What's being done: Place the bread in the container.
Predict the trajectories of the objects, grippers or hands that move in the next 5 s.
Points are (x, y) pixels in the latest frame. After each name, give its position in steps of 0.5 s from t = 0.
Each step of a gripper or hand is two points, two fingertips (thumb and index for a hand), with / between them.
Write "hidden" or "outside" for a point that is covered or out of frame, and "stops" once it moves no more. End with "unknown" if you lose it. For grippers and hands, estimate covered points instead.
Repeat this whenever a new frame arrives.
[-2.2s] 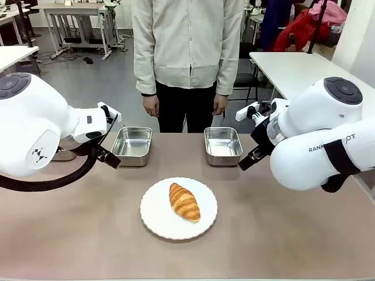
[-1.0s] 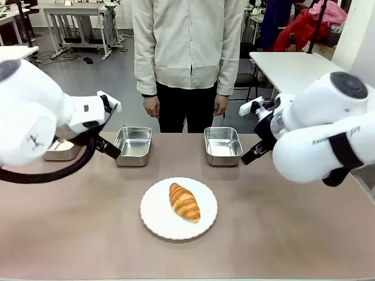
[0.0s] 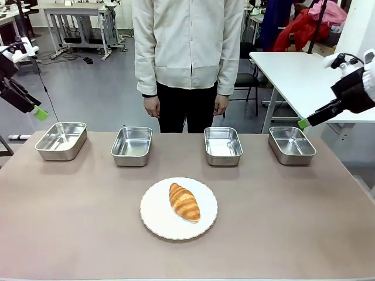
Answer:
robot's left gripper: (45, 118)/(41, 106) (45, 111)/(39, 99) (20, 87)/(20, 77) (5, 80)/(6, 69) (5, 76)/(5, 66) (2, 70)/(2, 59) stops
robot's right gripper: (317, 116)/(300, 126) (319, 111)/(302, 120) (339, 88)/(324, 95) (355, 87)/(340, 92) (353, 87)/(338, 92) (356, 85)/(341, 90) stops

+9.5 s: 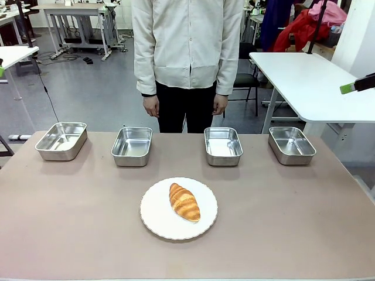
hand on the left: (158, 114)/(157, 117) (158, 114)/(157, 117) (158, 114)/(157, 117) (158, 114)/(157, 117) (159, 114)/(158, 117) (159, 114)/(158, 117) (156, 114)/(154, 118) (142, 112)/(138, 118) (142, 120)/(135, 126) stops
hand on the right: (214, 111)/(213, 115) (214, 111)/(213, 115) (214, 111)/(213, 115) (215, 111)/(213, 115) (215, 111)/(213, 115) (215, 111)/(213, 115) (216, 111)/(214, 115) (218, 111)/(216, 115) (228, 110)/(225, 114) (233, 111)/(230, 115) (237, 112)/(234, 116)

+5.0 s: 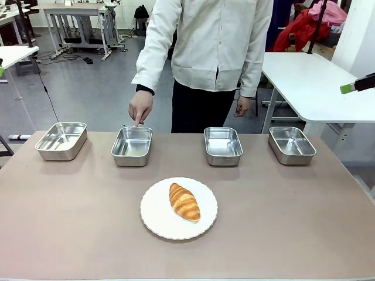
hand on the right: (237, 112)/(234, 116) (229, 112)/(226, 116) (220, 111)/(218, 115) (216, 111)/(214, 115) stops
robot's left gripper: (1, 71)/(1, 61) (47, 69)/(41, 57) (116, 114)/(96, 101) (154, 131)/(122, 126) (149, 129)/(118, 124) (171, 157)/(137, 153) (184, 172)/(151, 178) (200, 192)/(169, 202) (203, 193)/(171, 203) (205, 198)/(175, 208) (199, 200)/(171, 211)

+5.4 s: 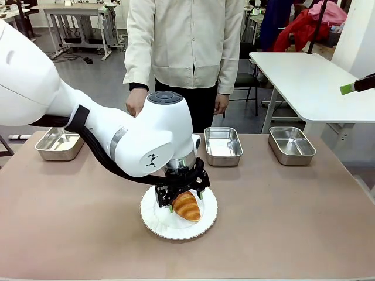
golden croissant: (185, 203) (186, 203) (187, 203) (186, 195) (184, 182) (155, 143) (135, 130) (132, 134) (133, 135) (134, 135) (128, 143)
robot's left gripper: (201, 200)/(173, 211) (200, 202)/(173, 212) (194, 206)/(178, 212) (194, 205)/(178, 211) (193, 188)/(177, 194) (168, 144)/(151, 148) (140, 133)/(126, 135) (143, 138)/(129, 139) (144, 139)/(130, 140) (147, 137)/(129, 137) (145, 136)/(123, 135)

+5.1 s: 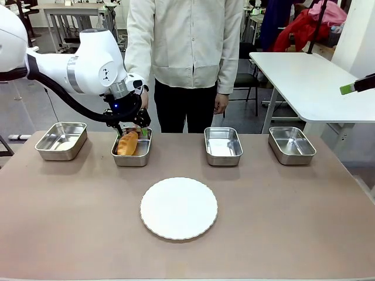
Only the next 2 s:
golden croissant: (127, 145) (132, 146) (137, 148) stops
hand on the left: (141, 121)/(135, 126) (144, 118)/(140, 124) (147, 114)/(144, 122) (154, 112)/(154, 116) (155, 113)/(155, 117)
robot's left gripper: (145, 136)/(123, 135) (146, 137)/(124, 136) (145, 134)/(123, 134) (123, 133)/(97, 131) (105, 159)/(77, 157)

